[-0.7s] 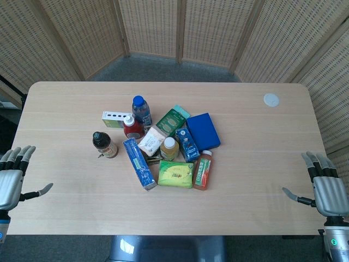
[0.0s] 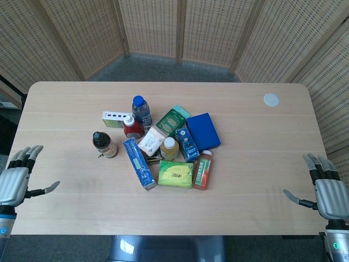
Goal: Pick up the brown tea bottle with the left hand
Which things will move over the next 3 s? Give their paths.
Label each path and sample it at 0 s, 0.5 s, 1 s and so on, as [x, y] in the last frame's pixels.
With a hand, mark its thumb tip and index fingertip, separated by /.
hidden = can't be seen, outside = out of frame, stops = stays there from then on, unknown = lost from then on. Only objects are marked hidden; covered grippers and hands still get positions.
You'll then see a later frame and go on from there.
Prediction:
brown tea bottle with dark cap: [106, 145] [106, 145] [106, 145] [110, 145] [109, 140] [95, 128] [65, 101]
left robot hand: [59, 182]/[43, 146] [79, 169]/[67, 139] [99, 157]/[87, 130] [115, 155]/[106, 127] [112, 147]/[111, 133] [99, 136]/[96, 117] [72, 111]/[72, 89]
right robot hand: [284, 190]/[304, 155] [283, 191]/[303, 156] [290, 193]/[312, 158] [295, 194]/[318, 159] [293, 194]/[316, 158] [286, 193]/[305, 157] [282, 193]/[301, 158]

